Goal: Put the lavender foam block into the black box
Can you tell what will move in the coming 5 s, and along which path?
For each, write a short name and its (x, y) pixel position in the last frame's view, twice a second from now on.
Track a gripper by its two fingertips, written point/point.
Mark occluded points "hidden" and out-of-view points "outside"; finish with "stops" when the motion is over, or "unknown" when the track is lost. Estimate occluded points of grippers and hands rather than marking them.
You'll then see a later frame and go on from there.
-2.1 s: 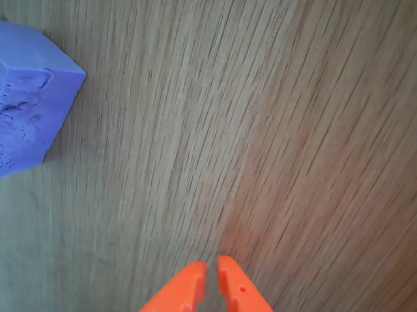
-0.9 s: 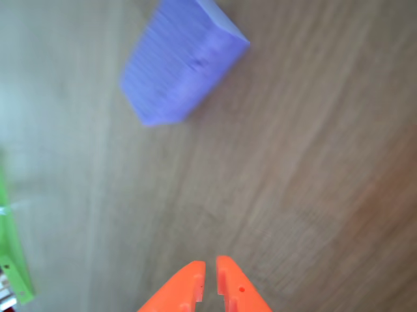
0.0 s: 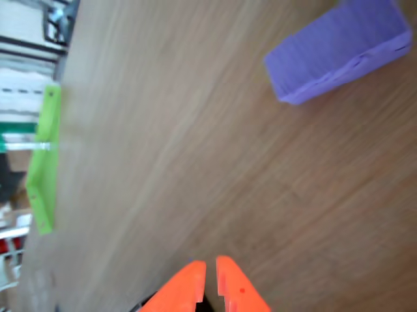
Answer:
lavender foam block: (340, 51) (332, 62) (317, 79) (276, 120) (242, 157) (234, 175) (227, 193) (213, 196) (191, 183) (172, 177) (164, 180)
orange gripper: (203, 262)/(220, 257) (203, 263)/(220, 257) (203, 263)/(220, 258) (203, 264)/(220, 258) (199, 264)/(220, 259) (183, 263)/(220, 260) (166, 262)/(220, 261) (138, 262)/(220, 261) (100, 264)/(220, 261) (70, 269)/(220, 261) (55, 272)/(220, 262)

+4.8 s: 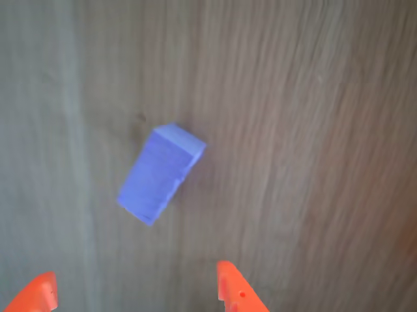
lavender foam block: (161, 173) (168, 191) (175, 210) (176, 220) (179, 228) (178, 237) (146, 240) (125, 246) (147, 261) (167, 272) (184, 270)
orange gripper: (52, 272)/(220, 261) (60, 271)/(220, 262) (68, 269)/(220, 262) (72, 268)/(220, 262) (74, 267)/(220, 262) (75, 267)/(220, 261) (76, 265)/(220, 259) (75, 264)/(220, 258) (70, 268)/(221, 261) (74, 270)/(222, 263) (112, 264)/(222, 262)

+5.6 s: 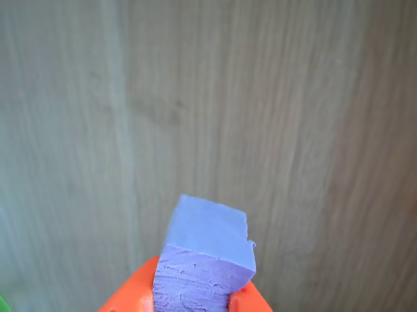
lavender foam block: (203, 267) (204, 265) (205, 263) (204, 264) (217, 251) (284, 181) hidden hidden hidden hidden hidden
orange gripper: (158, 256)/(222, 261) (159, 255)/(222, 259) (159, 254)/(223, 258) (159, 255)/(222, 258) (141, 257)/(222, 258) (52, 271)/(221, 255) (78, 273)/(220, 255) (182, 266)/(220, 259) (203, 264)/(221, 258) stops

